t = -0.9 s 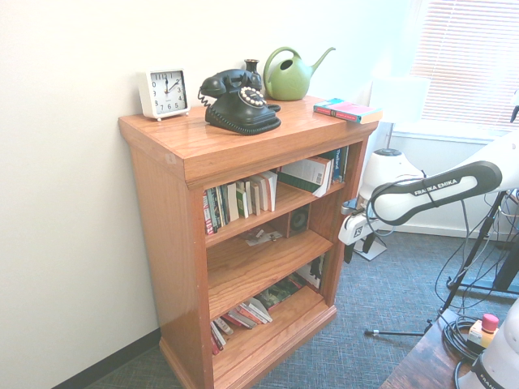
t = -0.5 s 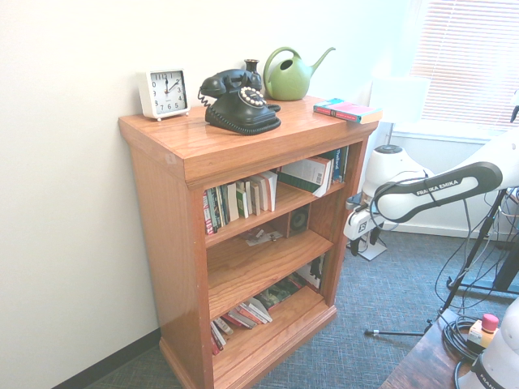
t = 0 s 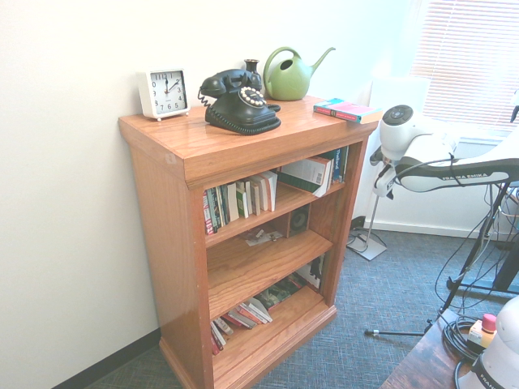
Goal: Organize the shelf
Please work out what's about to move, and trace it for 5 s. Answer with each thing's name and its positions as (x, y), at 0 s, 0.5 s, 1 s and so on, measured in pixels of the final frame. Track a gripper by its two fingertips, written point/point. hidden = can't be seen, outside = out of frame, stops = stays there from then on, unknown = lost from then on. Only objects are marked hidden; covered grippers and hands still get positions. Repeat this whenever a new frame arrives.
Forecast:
gripper: (406, 178)/(390, 196) (421, 123)/(408, 147) (411, 103)/(401, 128) (396, 100)/(386, 124) (393, 97)/(383, 121) (388, 98)/(377, 121) (385, 97)/(375, 120) (384, 98)/(373, 121) (378, 105)/(372, 121) (375, 111)/(373, 116) (379, 105)/(377, 110)

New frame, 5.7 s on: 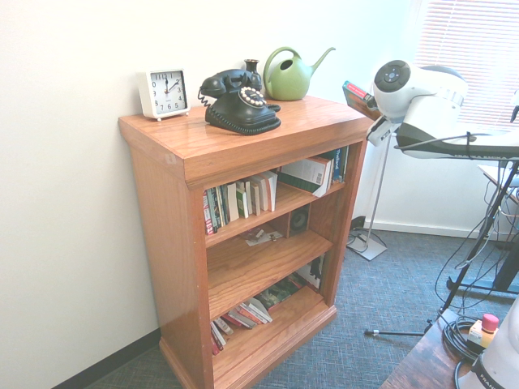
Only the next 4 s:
teal and pink paperback book: (364, 103) (370, 135) (352, 165) (335, 179) (317, 194) (305, 198) (297, 197) (289, 195) (285, 190)
gripper: (404, 123)/(400, 127) (405, 159)/(400, 162) (382, 189)/(378, 192) (357, 213)/(353, 216) (339, 223)/(336, 225) (322, 223)/(320, 225) (313, 217)/(310, 219) (302, 213)/(299, 215) (298, 207)/(295, 208)

